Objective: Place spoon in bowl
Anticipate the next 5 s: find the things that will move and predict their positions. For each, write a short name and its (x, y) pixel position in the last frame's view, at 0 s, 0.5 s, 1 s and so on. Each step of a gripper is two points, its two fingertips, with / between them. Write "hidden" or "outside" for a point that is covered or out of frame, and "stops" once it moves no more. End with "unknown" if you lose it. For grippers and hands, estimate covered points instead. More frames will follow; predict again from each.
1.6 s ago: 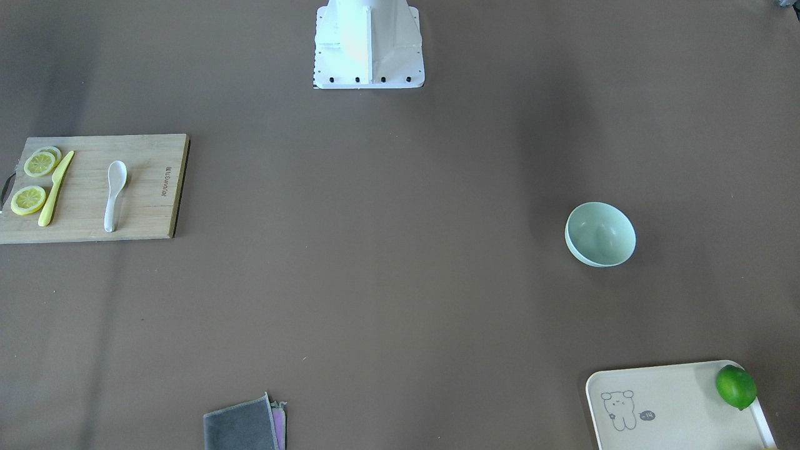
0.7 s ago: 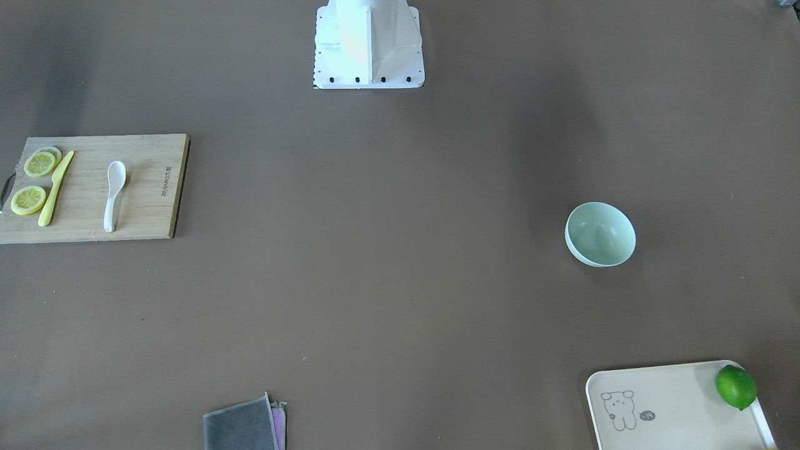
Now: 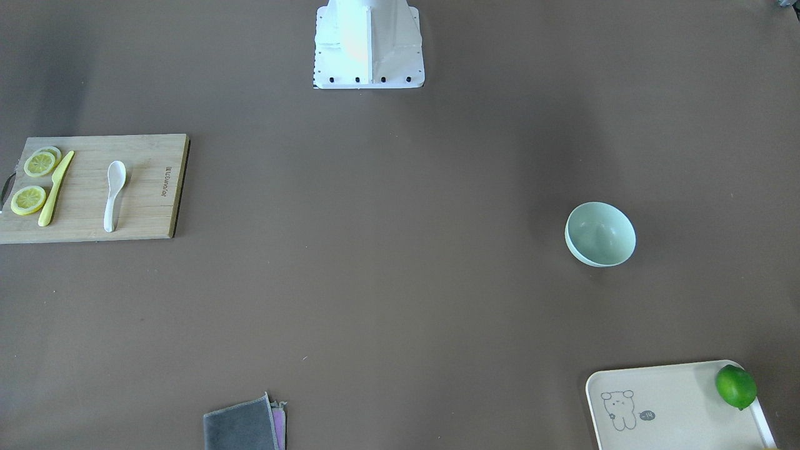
pale green bowl: (600, 234) (600, 234) (600, 234) (600, 234) (600, 234) (570, 239) (509, 230) (443, 217) (382, 206) stops
robot's left gripper: outside outside/(799, 192) (702, 224)/(660, 207) (655, 244)/(616, 232) (630, 248)/(605, 241) (598, 252)/(596, 252) (528, 250)/(526, 249) (443, 233)/(441, 233) (415, 221)/(408, 219) (475, 221)/(432, 209) (635, 213)/(588, 195)
robot's right gripper: outside outside outside outside outside outside outside outside outside (2, 165)/outside (45, 167)/outside

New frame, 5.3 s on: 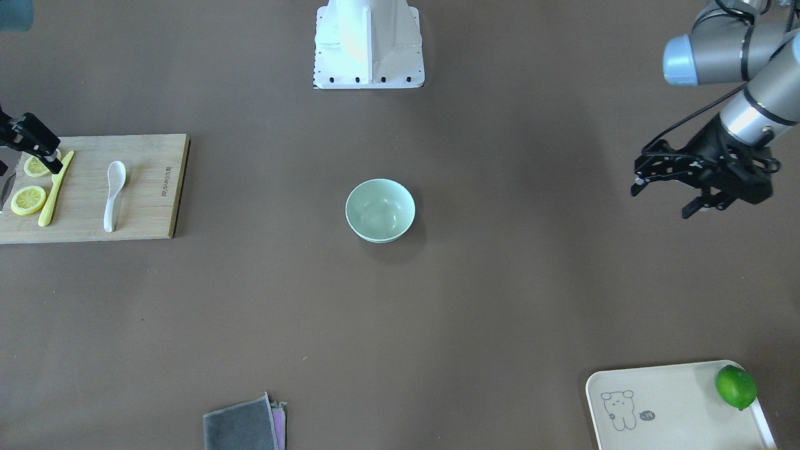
white spoon: (114, 194) (114, 194) (114, 194) (114, 194) (149, 202) (184, 209) (234, 210) (323, 194) (352, 203) (359, 209) (365, 216)
robot's right gripper: (75, 178)/(24, 180) (111, 198)/(64, 200) (119, 207)/(83, 210) (121, 210)/(95, 211) (114, 213)/(107, 213) (143, 222)/(136, 222) (232, 231)/(225, 229) (320, 210)/(313, 207) (347, 212)/(341, 210) (362, 214)/(356, 212) (366, 221)/(342, 211)

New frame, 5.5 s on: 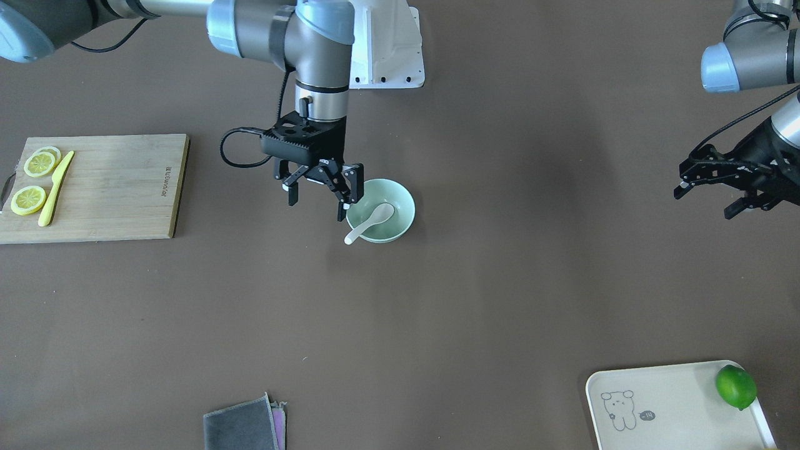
robot's left gripper: (725, 214)/(678, 195) (783, 198)/(739, 187) outside outside outside outside outside stops
robot's right gripper: (342, 218)/(297, 204) (224, 191)/(168, 189) (79, 176)/(14, 186) outside outside outside outside outside outside outside outside

